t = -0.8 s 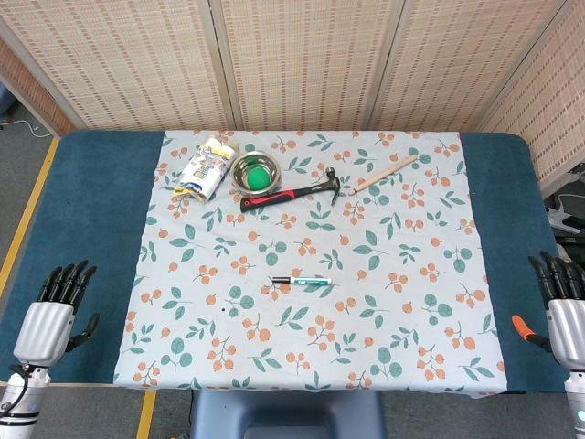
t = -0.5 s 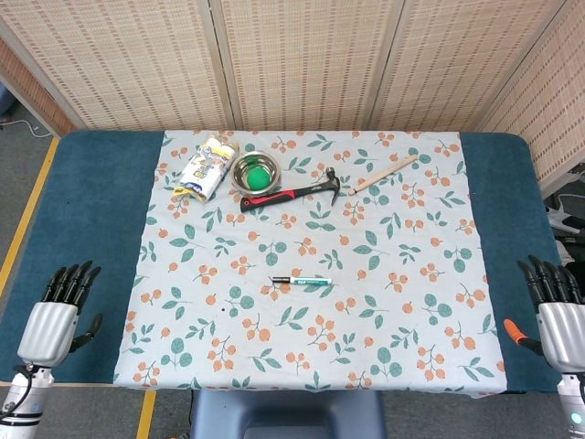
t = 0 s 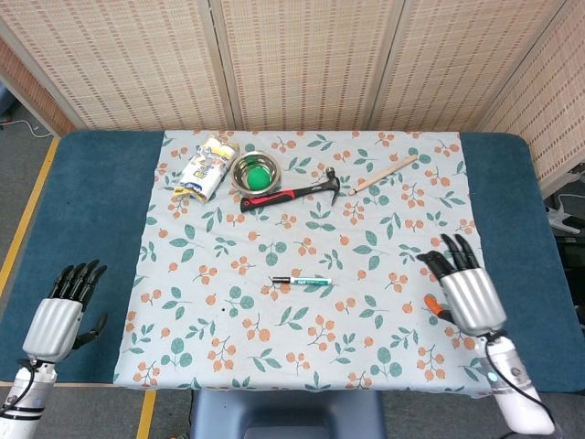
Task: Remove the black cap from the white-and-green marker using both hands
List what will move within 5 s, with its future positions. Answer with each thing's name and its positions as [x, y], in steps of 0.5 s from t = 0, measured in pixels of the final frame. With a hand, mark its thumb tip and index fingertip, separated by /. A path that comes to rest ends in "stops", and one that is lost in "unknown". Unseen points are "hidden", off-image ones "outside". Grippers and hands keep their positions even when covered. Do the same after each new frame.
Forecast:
white-and-green marker: [306, 281] [306, 281] [306, 281] [306, 281] [306, 283] [305, 289] [304, 292] [303, 289] [299, 280] [288, 281] [282, 284]
black marker cap: [282, 280] [282, 280] [282, 280] [282, 280] [281, 281] [282, 293] [281, 296] [278, 289] [272, 276] [261, 277] [254, 282]
left robot hand: [105, 314]/[105, 266] [101, 314]/[100, 267] [96, 315]/[95, 267] [92, 314]/[92, 267] [89, 312]/[92, 268] [88, 312]/[93, 268] [88, 313]/[93, 270] [98, 312]/[103, 269] [137, 299]/[145, 262] [189, 285]/[199, 261] [214, 291]/[224, 266]
right robot hand: [427, 297]/[418, 256] [369, 288]/[360, 258] [324, 284]/[316, 261] [311, 286]/[304, 267] [307, 288]/[300, 270] [306, 293]/[299, 274] [307, 296]/[299, 277] [307, 295]/[301, 278] [304, 288]/[301, 273] [294, 288]/[291, 274] [288, 291]/[284, 277]

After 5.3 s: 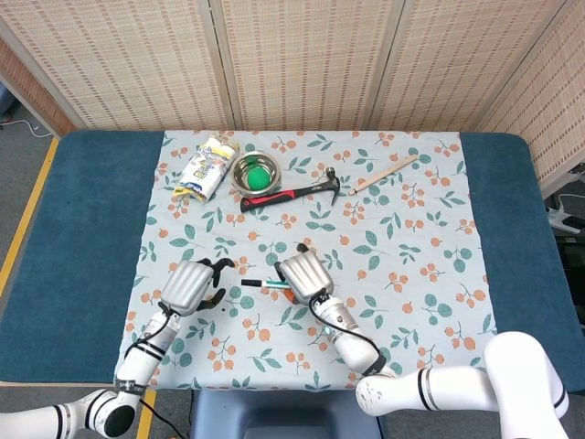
white-and-green marker: [279, 284] [279, 284] [274, 287] [272, 289] [271, 290] [269, 292] [271, 292] [283, 287] [299, 283] [310, 277] [309, 267]
black marker cap: [251, 283] [252, 282] [248, 285] [245, 287] [244, 289] [243, 289] [244, 288] [235, 280] [225, 282] [227, 291] [232, 287]
left robot hand: [224, 290]/[233, 265] [236, 291]/[241, 274] [237, 292]/[241, 277] [239, 292]/[242, 280] [241, 293]/[243, 284] [242, 293]/[244, 284] [242, 293]/[244, 284] [233, 284]/[234, 275] [222, 286]/[224, 276] [222, 299]/[226, 279] [216, 303]/[222, 261]
right robot hand: [284, 291]/[281, 277] [284, 291]/[282, 277] [280, 293]/[277, 279] [277, 295]/[274, 281] [277, 296]/[273, 283] [275, 297]/[271, 284] [277, 297]/[273, 284] [290, 292]/[285, 278] [307, 287]/[301, 272] [318, 284]/[309, 265] [333, 284]/[319, 253]

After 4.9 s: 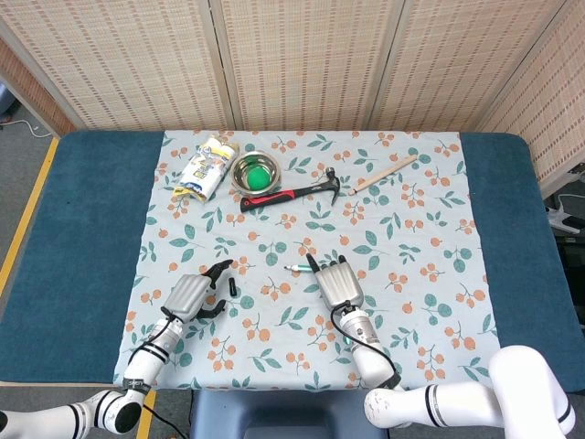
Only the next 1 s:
left robot hand: [224, 302]/[231, 262] [182, 306]/[187, 260] [113, 325]/[115, 277]
right robot hand: [321, 281]/[308, 254] [379, 294]/[362, 246] [522, 325]/[538, 270]

